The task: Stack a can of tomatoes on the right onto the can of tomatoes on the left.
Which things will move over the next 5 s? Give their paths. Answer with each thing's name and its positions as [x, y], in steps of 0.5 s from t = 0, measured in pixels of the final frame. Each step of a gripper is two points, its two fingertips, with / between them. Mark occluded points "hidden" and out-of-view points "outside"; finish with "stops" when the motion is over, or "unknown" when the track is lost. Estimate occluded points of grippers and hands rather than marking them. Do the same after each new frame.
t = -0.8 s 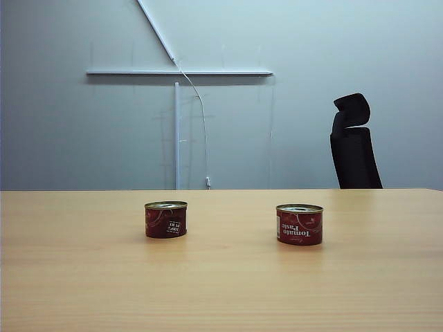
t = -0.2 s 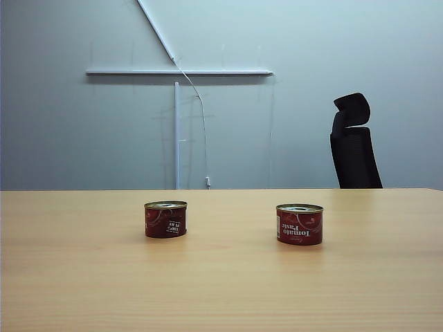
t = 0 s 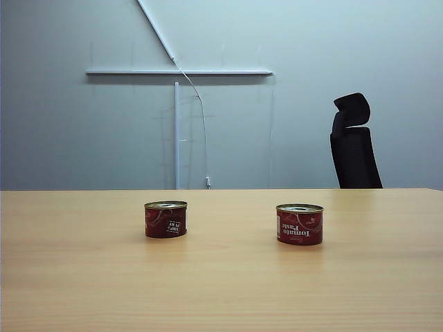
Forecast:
red tomato paste can: [300, 224] [300, 224] [300, 224] [300, 223] [253, 181] [185, 156] [163, 186] [164, 190] stops
robot's left gripper: outside [17, 136]/[17, 136] [14, 149]/[14, 149] [14, 149]/[14, 149] [14, 149]/[14, 149] [14, 149]/[14, 149] [14, 149]/[14, 149] [14, 149]/[14, 149] [14, 149]/[14, 149] outside outside
robot's right gripper: outside outside [312, 175]/[372, 178] [268, 218]/[320, 215] [259, 193]/[289, 194] [158, 166]/[185, 167] [146, 186]/[175, 185] [146, 190]/[175, 189] [137, 182]/[185, 180] [143, 28]/[183, 49] outside

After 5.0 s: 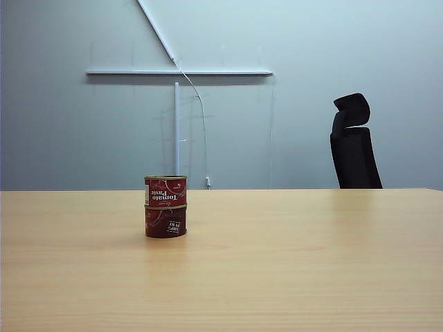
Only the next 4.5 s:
robot's right gripper: outside outside [340, 24]/[341, 25] [345, 31]/[346, 31] [373, 25]/[374, 25] [439, 54]/[440, 54] outside outside outside outside

